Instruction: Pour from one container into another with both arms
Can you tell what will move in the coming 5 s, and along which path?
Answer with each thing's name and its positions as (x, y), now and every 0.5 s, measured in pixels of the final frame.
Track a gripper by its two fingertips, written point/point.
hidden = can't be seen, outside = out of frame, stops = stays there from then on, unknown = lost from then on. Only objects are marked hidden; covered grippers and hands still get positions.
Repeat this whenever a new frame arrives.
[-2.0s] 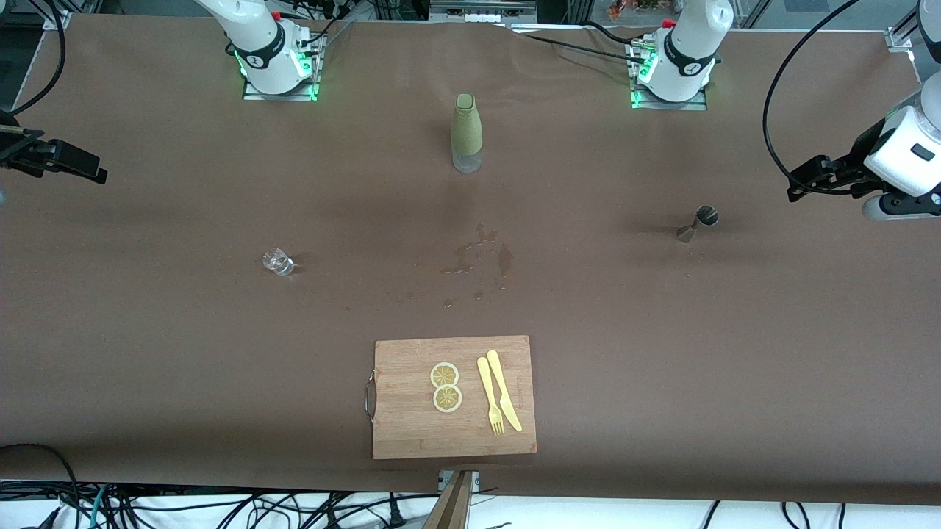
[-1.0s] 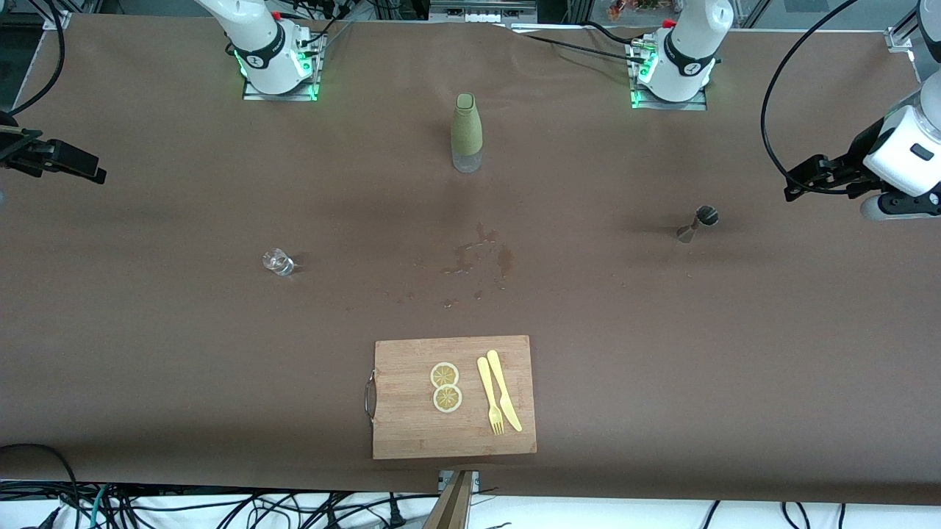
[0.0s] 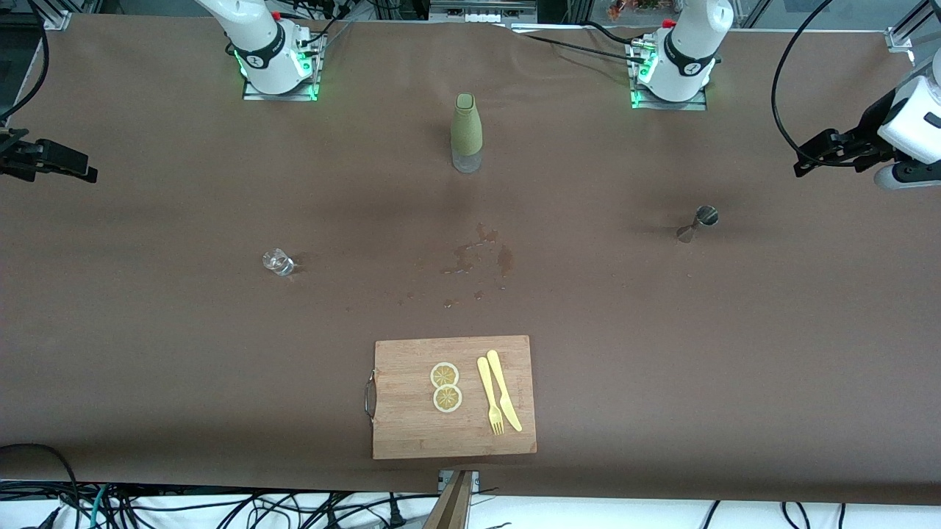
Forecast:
small clear glass cup: (278, 263) (278, 263) (278, 263) (278, 263) (278, 263) (278, 263) (278, 263) (277, 263) (273, 263) (281, 267) (316, 277)
robot's left gripper: (798, 171)/(852, 167) (821, 181)/(869, 197) (807, 200)/(833, 231) (765, 220)/(779, 257) (742, 217)/(752, 254) (718, 206)/(722, 241) (706, 204)/(709, 239) (700, 208)/(705, 243) (690, 214)/(693, 240) (688, 218)/(689, 235) (686, 218)/(688, 233)
robot's right gripper: (36, 176)/(93, 177) (50, 194)/(91, 169) (120, 226)/(128, 183) (193, 260)/(187, 219) (236, 274)/(230, 236) (271, 273)/(263, 238) (284, 275)/(276, 241) (294, 272)/(288, 245) (296, 263)/(295, 258) (300, 264)/(299, 259) (332, 275)/(331, 270)

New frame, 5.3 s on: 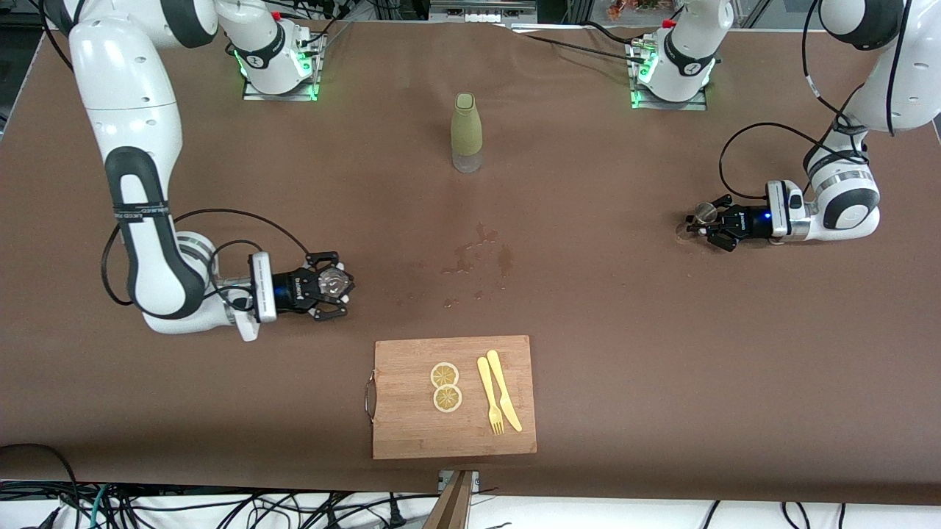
small clear glass cup: (335, 282) (366, 287) (411, 287) (459, 282) (502, 269) (513, 260) (515, 256) (511, 257) (510, 260) stops
metal jigger: (697, 223) (697, 223) (670, 237) (632, 255) (576, 271) (546, 275) (537, 277) (532, 278) stops
robot's left gripper: (686, 221)/(687, 230) (687, 223)/(688, 231) (683, 227)/(684, 236) (625, 255)/(626, 263) (567, 273)/(568, 282) (537, 274)/(539, 283) (530, 278)/(532, 287) (524, 278)/(526, 287) stops
robot's right gripper: (364, 283)/(363, 278) (394, 289)/(393, 283) (437, 293)/(437, 287) (482, 295)/(483, 289) (522, 286)/(524, 280) (527, 283)/(530, 277) (529, 278)/(532, 273) (523, 279)/(525, 275) (519, 284)/(520, 280) stops

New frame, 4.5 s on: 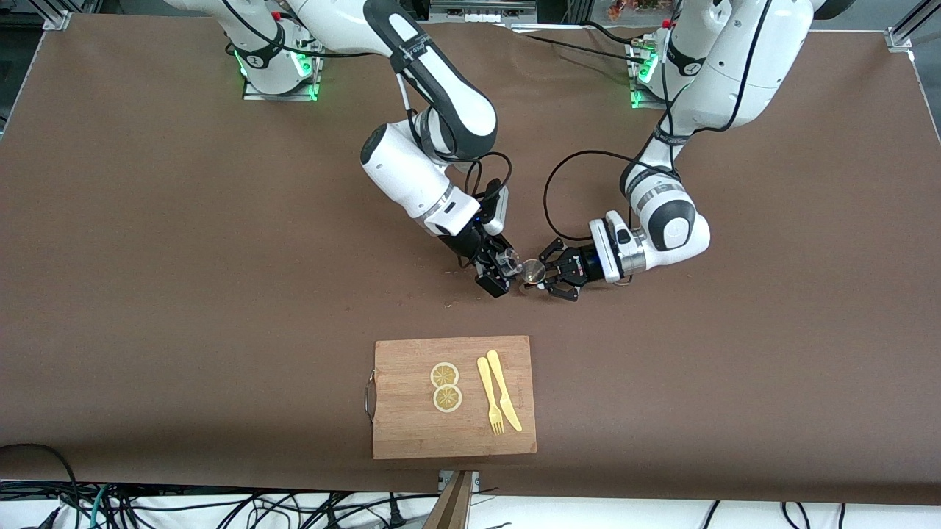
small clear glass cup: (509, 266) (509, 268) (510, 269) (510, 270) (509, 270) (506, 268) (492, 277) (441, 295) (376, 299) (316, 291) (277, 284)
metal jigger: (531, 278) (529, 278) (528, 278) (526, 278) (526, 278) (530, 280) (559, 276) (615, 256) (662, 239) (694, 227) (717, 225)
robot's left gripper: (522, 278)/(524, 287) (519, 278)/(522, 287) (516, 278)/(519, 287) (517, 278)/(519, 287) (517, 278)/(519, 287) (518, 279)/(521, 288) (546, 280)/(549, 289) (607, 257)/(608, 266) (661, 227)/(660, 236) (700, 217)/(698, 225) (711, 217)/(709, 225)
robot's right gripper: (517, 289)/(517, 285) (517, 290)/(517, 286) (517, 291)/(517, 287) (517, 292)/(516, 289) (516, 293)/(516, 289) (514, 292)/(514, 288) (512, 294)/(514, 289) (467, 318)/(469, 312) (391, 308)/(391, 302) (317, 297)/(317, 291) (303, 289)/(303, 283)

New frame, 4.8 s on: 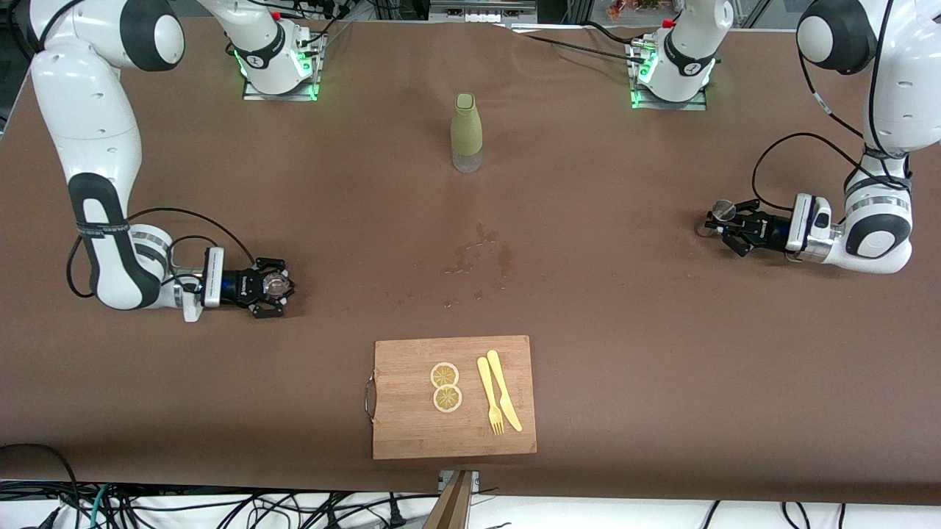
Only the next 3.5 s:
metal jigger: (715, 219) (722, 238) (730, 257) (734, 264) stops
robot's left gripper: (707, 216)/(705, 224) (715, 224)/(713, 231) (722, 253)/(722, 261) (723, 269)/(724, 277) (727, 260)/(732, 284) (770, 237)/(775, 275) (844, 212)/(853, 255) (870, 171)/(897, 208)
robot's right gripper: (301, 290)/(301, 285) (299, 296)/(299, 272) (252, 300)/(255, 264) (181, 301)/(187, 258) (129, 274)/(146, 229) (102, 225)/(142, 199) (102, 193)/(155, 192) (66, 186)/(122, 190)

